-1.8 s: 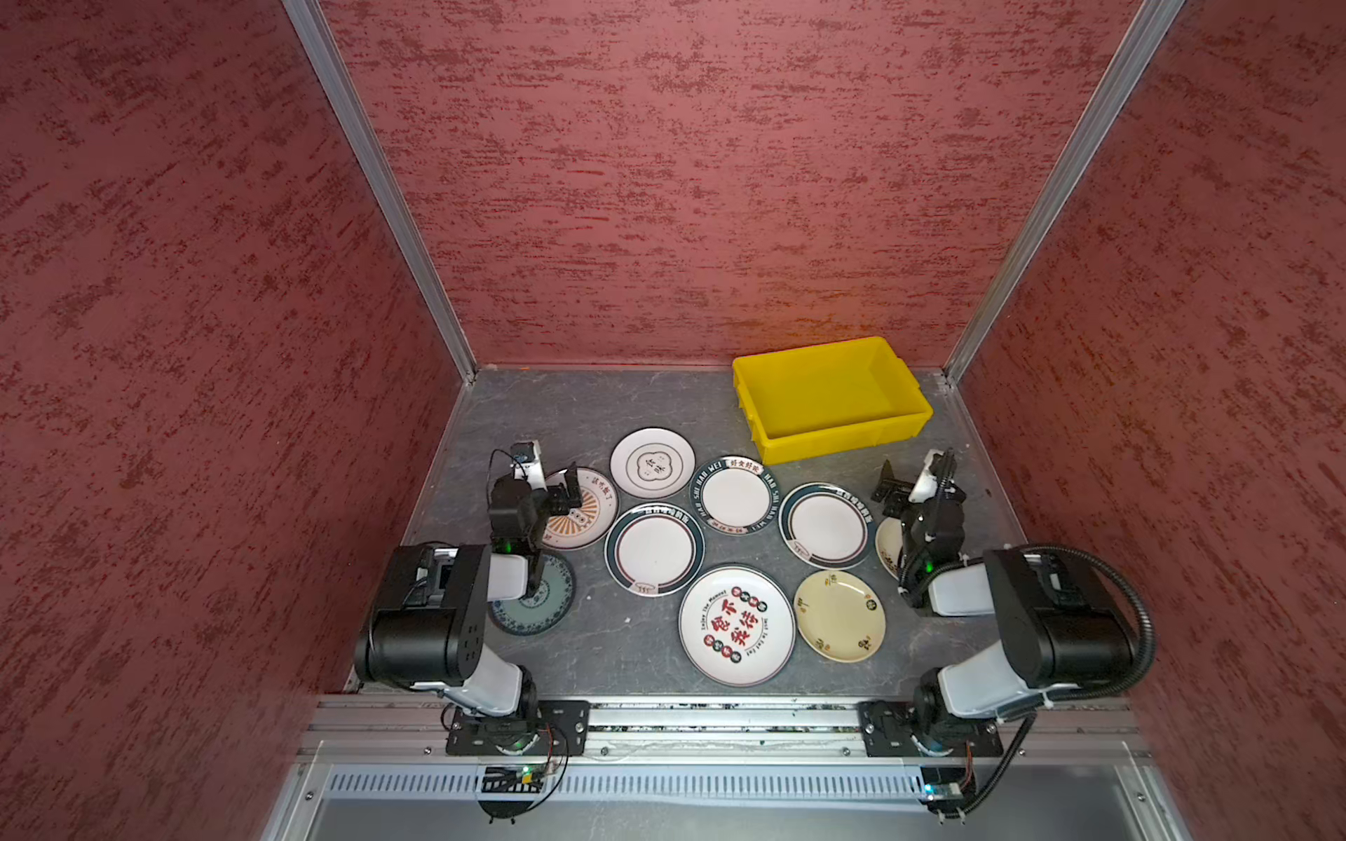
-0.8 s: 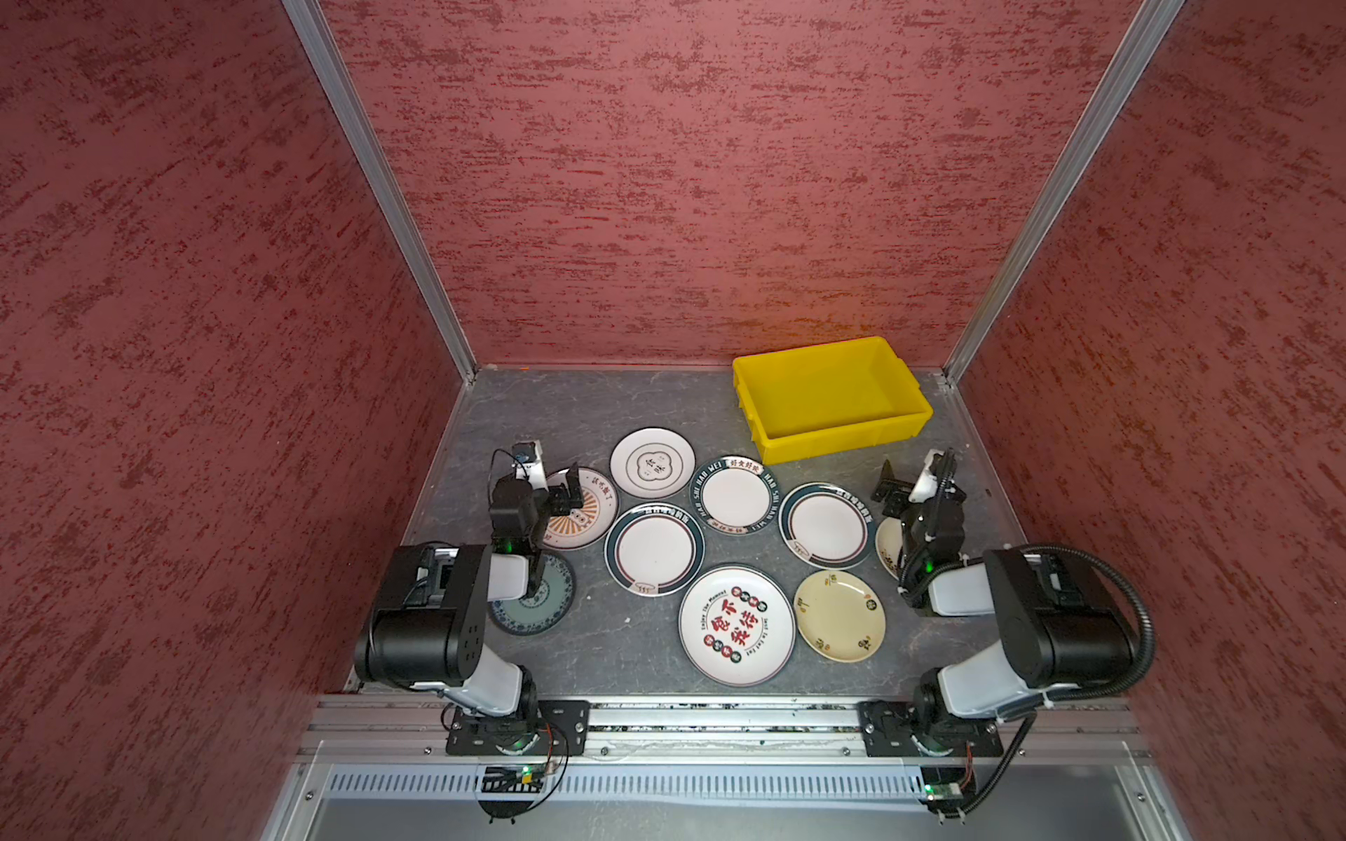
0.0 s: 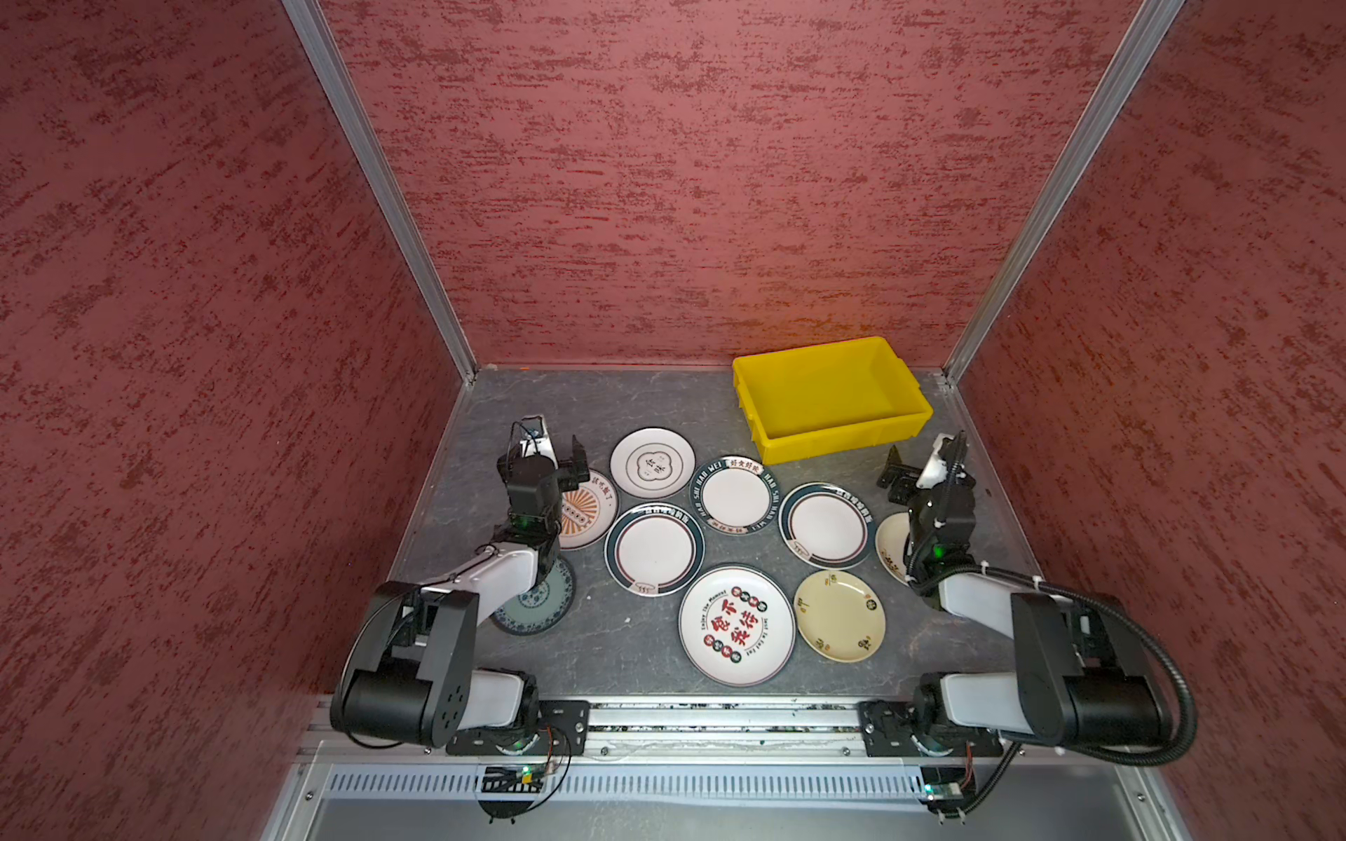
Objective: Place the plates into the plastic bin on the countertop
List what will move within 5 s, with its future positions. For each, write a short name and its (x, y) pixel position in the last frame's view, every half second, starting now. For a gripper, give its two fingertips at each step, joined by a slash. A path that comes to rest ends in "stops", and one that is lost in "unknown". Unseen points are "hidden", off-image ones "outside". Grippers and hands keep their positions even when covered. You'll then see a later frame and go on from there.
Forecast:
cream plate with dark patch: (917, 551) (917, 551) (917, 551) (918, 545) (918, 539) (917, 530) (913, 518) stops
robot's left gripper: (520, 446)/(573, 438) (545, 449)/(600, 442) (593, 465)/(646, 467) (592, 464)/(645, 466) (591, 466)/(644, 468) (591, 468)/(644, 470) (590, 468)/(643, 470) (596, 468)/(648, 472) (622, 473)/(671, 484) stops
robot's right gripper: (896, 448)/(949, 462) (899, 446)/(947, 469) (882, 506)/(927, 533) (872, 520)/(914, 549) (864, 509)/(904, 537) (858, 481)/(896, 508) (862, 461)/(899, 487) (890, 478)/(924, 513) (877, 530)/(903, 573) (890, 524)/(902, 566) (906, 541)/(911, 564)

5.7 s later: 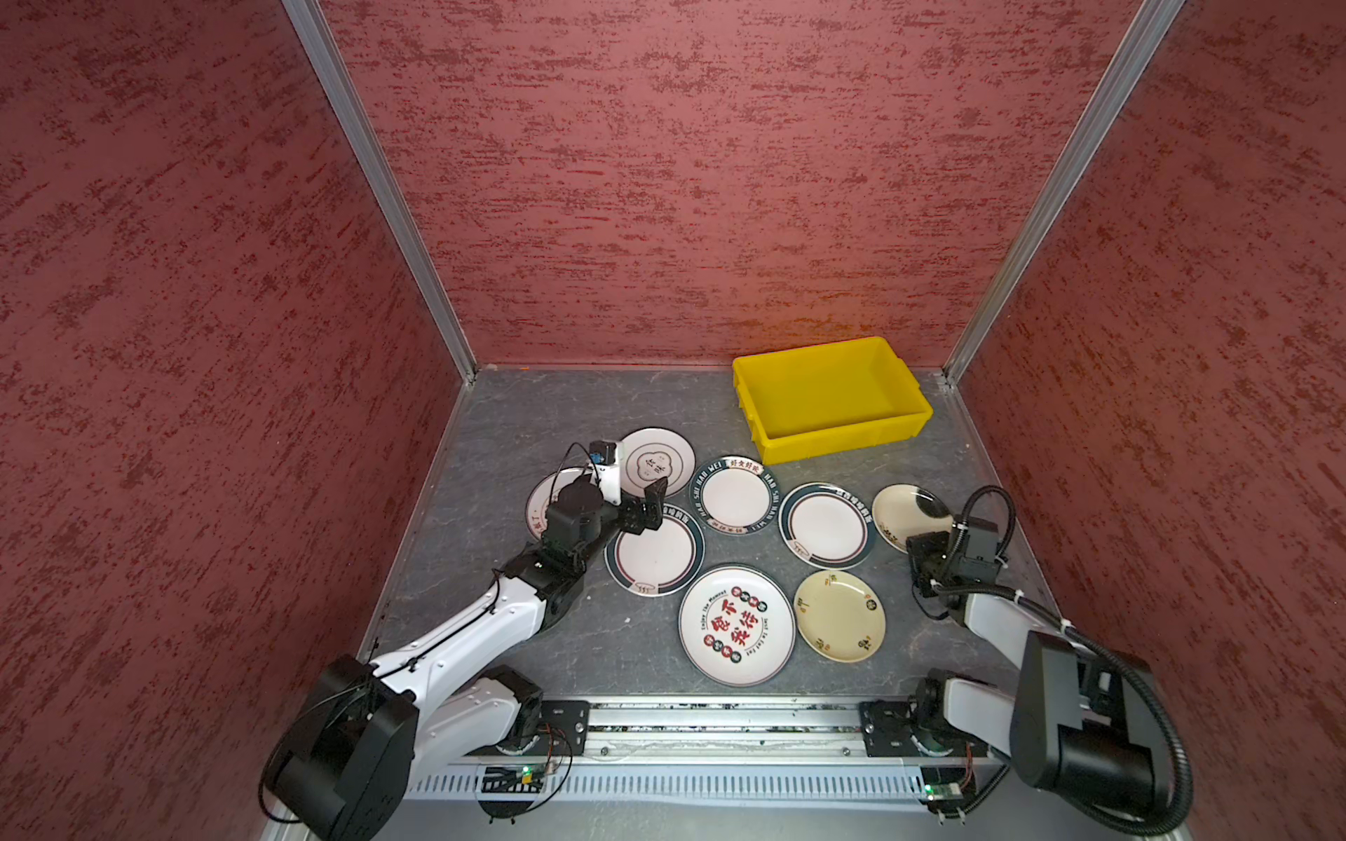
cream plate with dark patch: (913, 519) (912, 519) (911, 519) (915, 522) (929, 517) (939, 488) (883, 425) (829, 387) (810, 383) (790, 393) (790, 406)
robot's left gripper: (617, 471)/(666, 480) (617, 472)/(666, 481) (612, 473)/(662, 480) (611, 472)/(661, 479) (611, 473)/(661, 480) (613, 474)/(662, 480) (659, 481)/(697, 498) (654, 474)/(694, 493) (644, 470)/(687, 489) (631, 468)/(678, 483) (622, 466)/(670, 478)
robot's right gripper: (911, 540)/(914, 557) (912, 543)/(913, 549) (916, 549)/(916, 552) (922, 555)/(923, 557) (941, 554)/(941, 555) (965, 520)/(966, 521) (930, 449)/(931, 451) (857, 405)/(858, 406) (838, 385)/(840, 386) (821, 401)/(822, 402) (803, 404)/(826, 413)

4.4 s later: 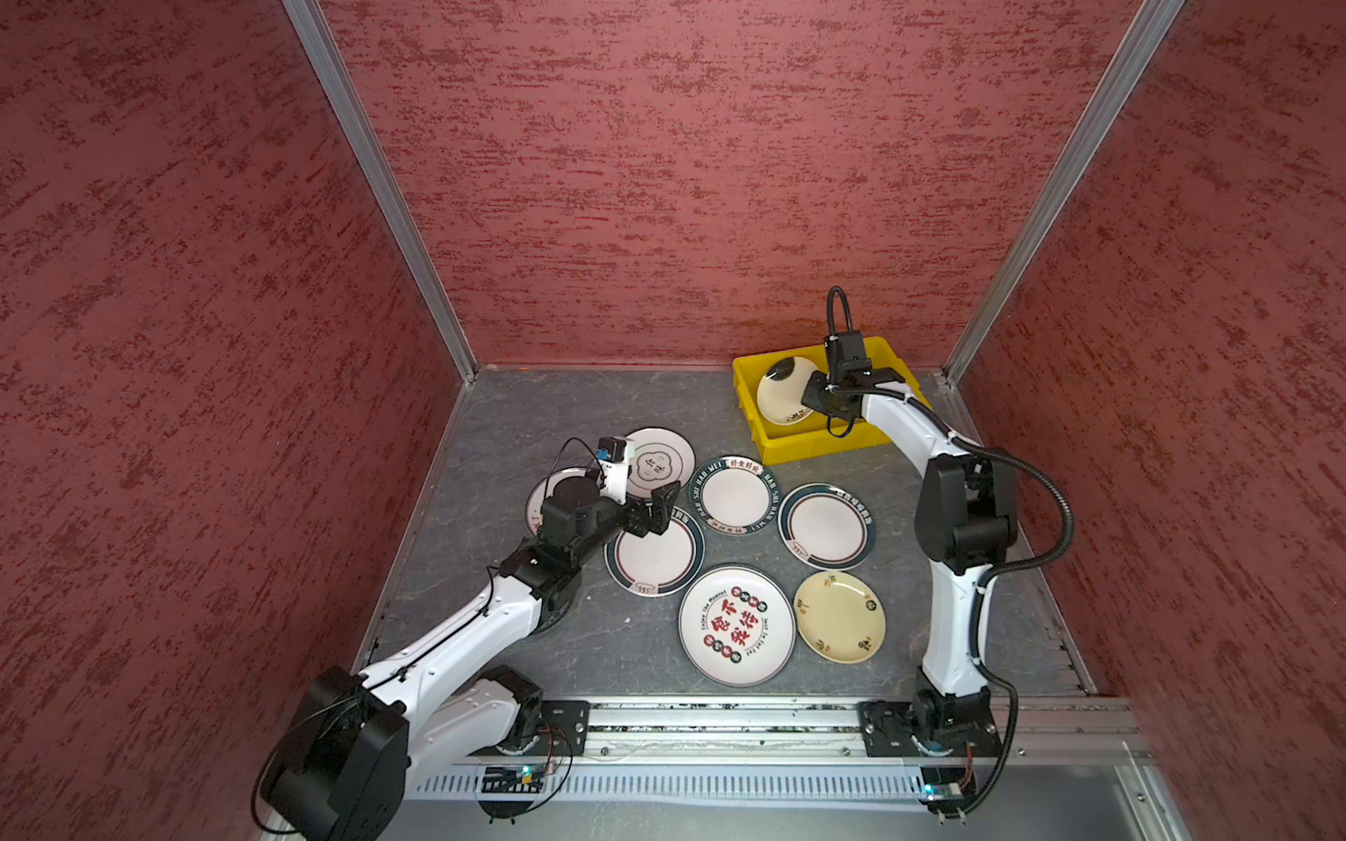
blue-green patterned plate: (530, 591) (530, 591) (530, 591) (530, 591) (530, 591) (530, 591) (530, 588) (555, 579) (559, 580) (563, 575) (567, 541)
robot's left gripper: (633, 469)/(679, 484) (623, 466)/(671, 479) (584, 474)/(636, 470) (512, 561)/(559, 524) (531, 634)/(571, 585) (537, 656)/(560, 612) (540, 637)/(546, 614) (544, 623)/(545, 619) (543, 626)/(544, 623) (543, 614)/(543, 612) (545, 580)/(546, 578)
robot's right gripper: (822, 399)/(823, 399) (808, 406)/(822, 412) (807, 391)/(843, 405) (787, 430)/(820, 442) (799, 438)/(837, 443) (791, 446)/(827, 449) (775, 451)/(800, 450) (774, 452)/(798, 452) (772, 452)/(796, 453) (769, 452)/(793, 456) (761, 448)/(781, 459)

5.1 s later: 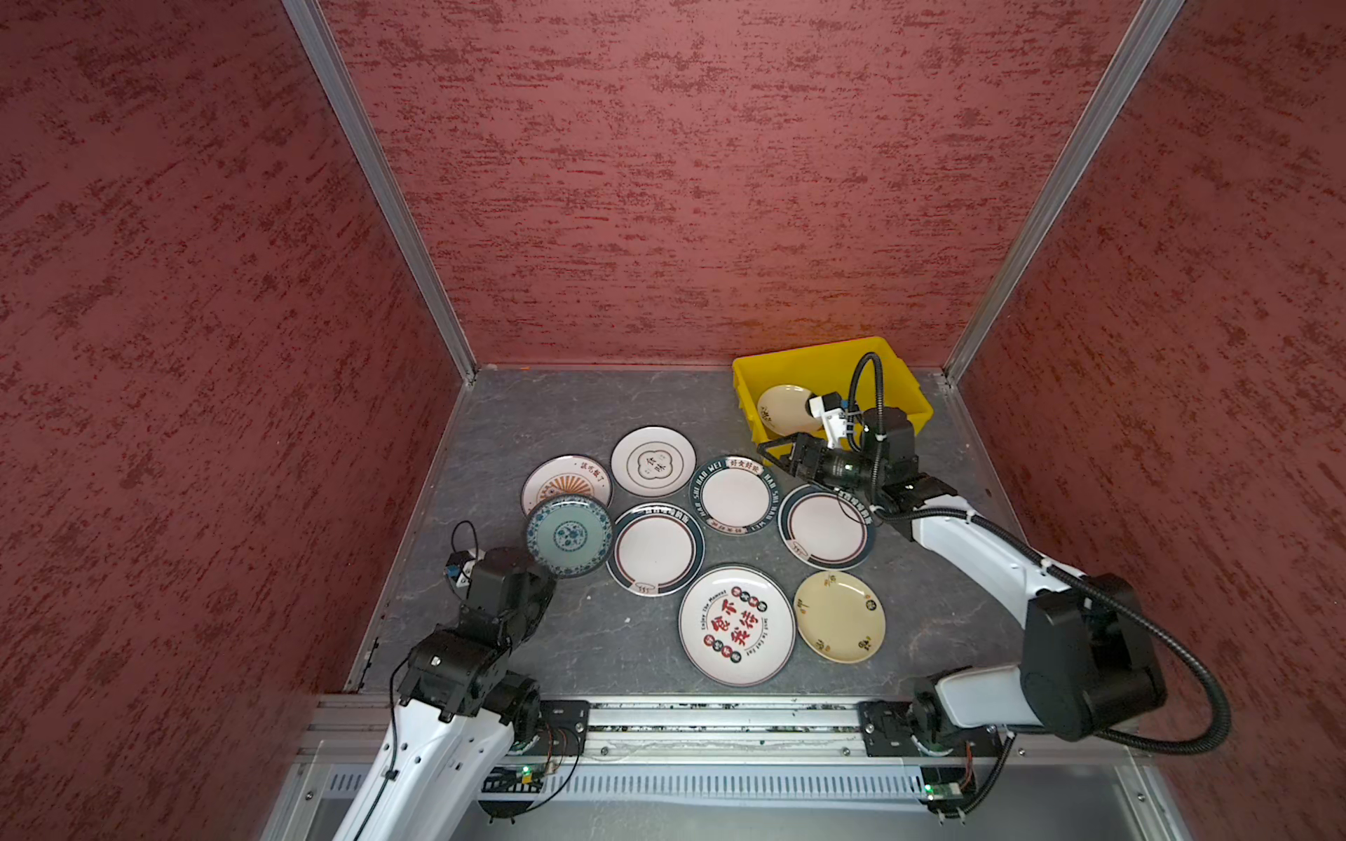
blue-green patterned plate: (568, 536) (620, 494) (668, 474) (713, 467) (728, 463) (797, 404) (801, 389) (796, 398) (793, 405) stops
robot's left gripper: (545, 573)/(546, 571) (584, 524)/(585, 523) (660, 483)/(662, 482) (676, 482)/(678, 481) (626, 474)/(664, 457) (587, 486)/(625, 464) (560, 492)/(595, 463) (554, 496)/(587, 465) (550, 497)/(582, 465) (543, 504)/(575, 470) (535, 512)/(564, 473)
robot's right gripper: (759, 448)/(779, 459) (735, 458)/(752, 471) (727, 471)/(740, 480) (741, 471)/(742, 472) (755, 465)/(757, 466) (818, 414)/(820, 415) (826, 397)/(827, 399) (820, 406)/(822, 407) (811, 396)/(824, 407) (803, 377)/(835, 400) (804, 359)/(833, 385)

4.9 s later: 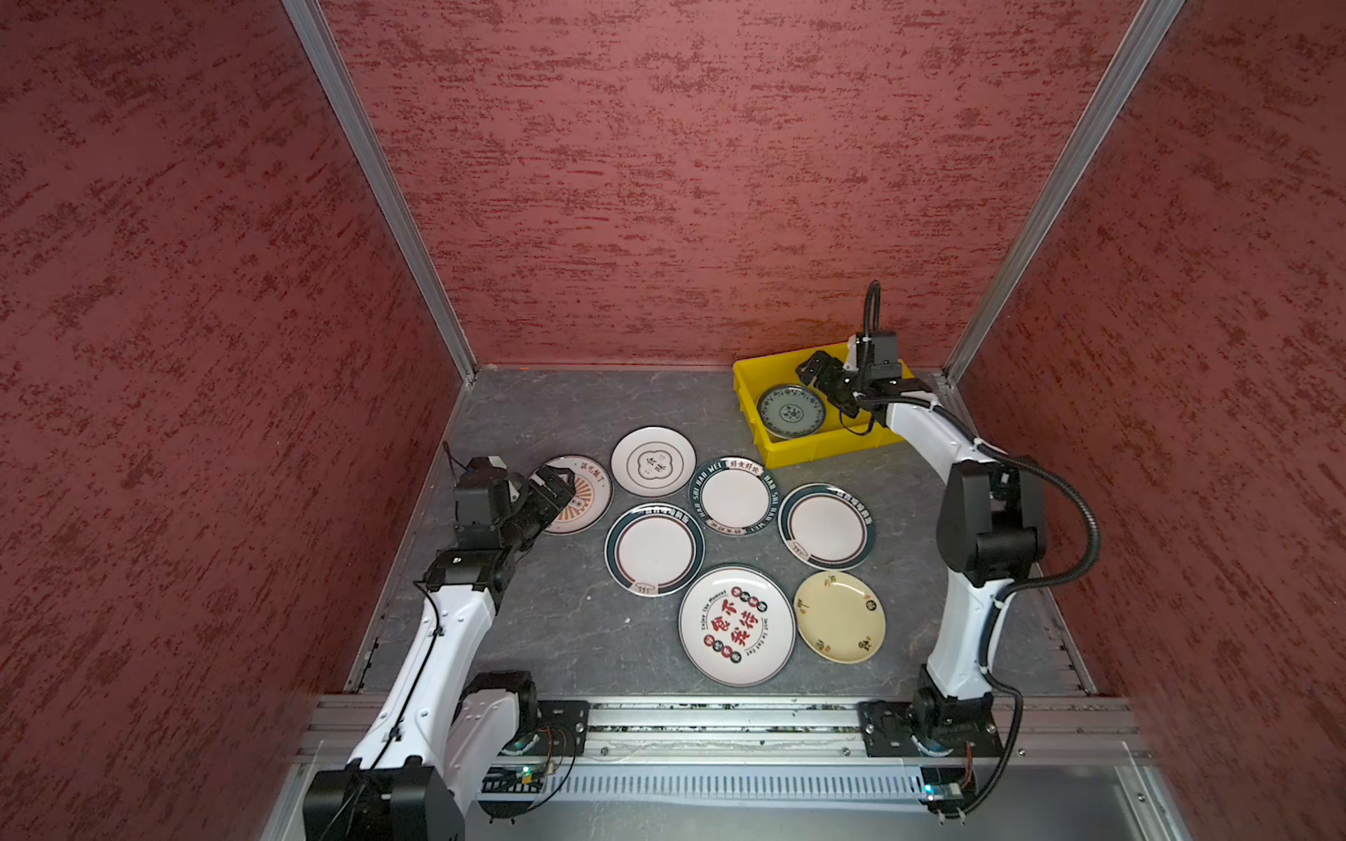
robot's left gripper: (540, 509)/(571, 472) (509, 527)/(536, 481) (527, 559)/(553, 515) (535, 549)/(558, 510) (542, 537)/(554, 510) (543, 547)/(550, 524) (548, 533)/(552, 521) (549, 524)/(550, 522) (545, 529)/(545, 527) (536, 533)/(537, 531) (523, 533)/(524, 531)
robot's right gripper: (802, 368)/(833, 392) (821, 382)/(845, 411) (819, 440)/(840, 462) (829, 461)/(839, 478) (833, 484)/(833, 502) (837, 495)/(831, 513) (831, 492)/(828, 514) (828, 490)/(826, 512) (827, 481)/(827, 505) (799, 489)/(806, 512) (751, 486)/(766, 504)

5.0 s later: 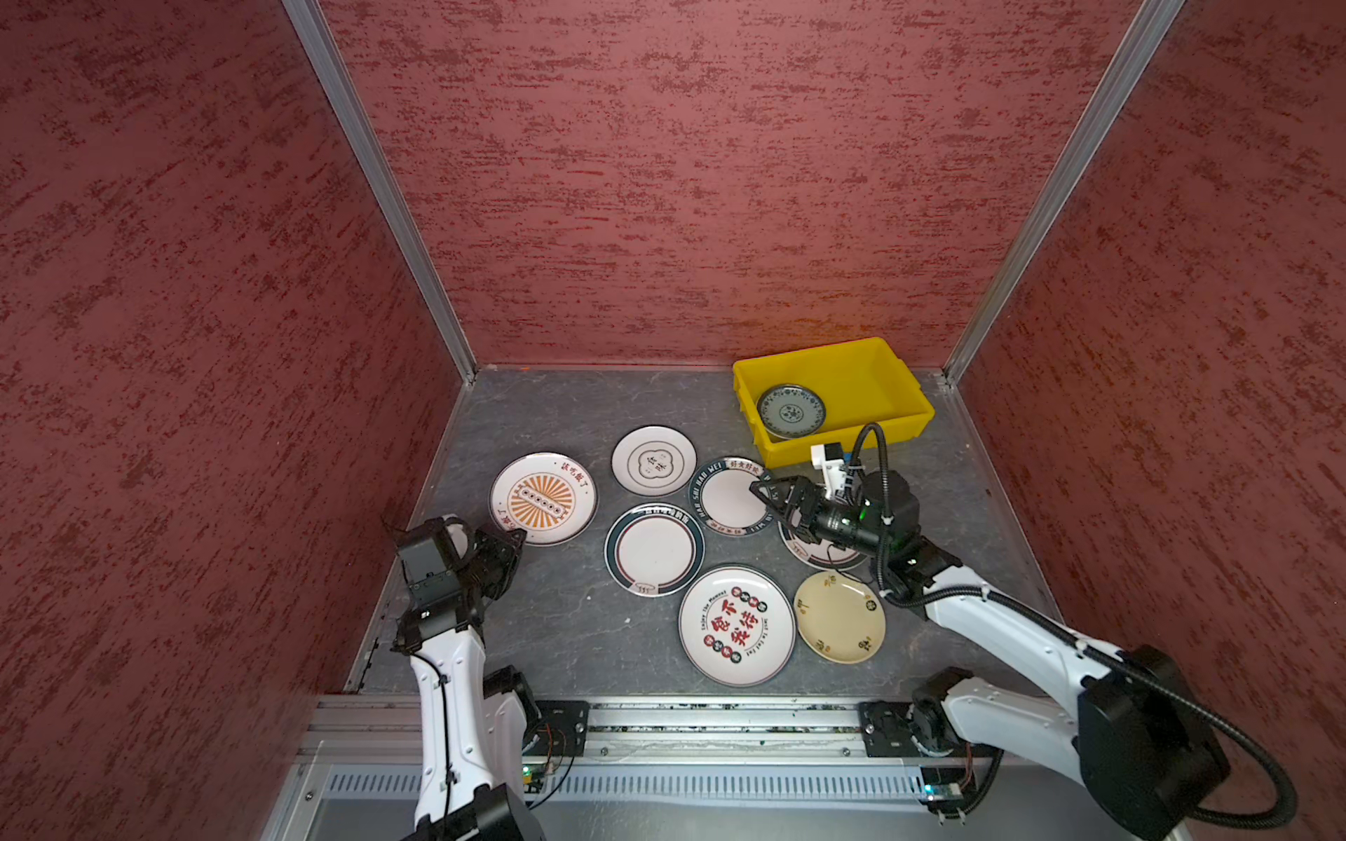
white plate with orange sunburst: (543, 498) (558, 501) (584, 507) (615, 509) (634, 505) (644, 503) (652, 498) (656, 494) (658, 496) (672, 492) (714, 469)
robot's left gripper: (523, 533)/(524, 531) (533, 537)/(534, 535) (562, 542)/(562, 540) (588, 540)/(588, 539) (609, 538)/(610, 536) (615, 536)/(615, 534) (627, 526)/(628, 525) (629, 528)/(630, 526) (627, 531)/(635, 517) (606, 530)/(627, 495) (603, 529)/(623, 494)
robot's right gripper: (751, 486)/(766, 504) (706, 488)/(724, 503) (686, 489)/(703, 505) (685, 488)/(701, 504) (687, 488)/(699, 502) (684, 496)/(697, 507) (690, 503)/(694, 506) (694, 503)/(695, 504) (696, 504)/(696, 504) (709, 501)/(709, 502) (739, 482)/(739, 483)

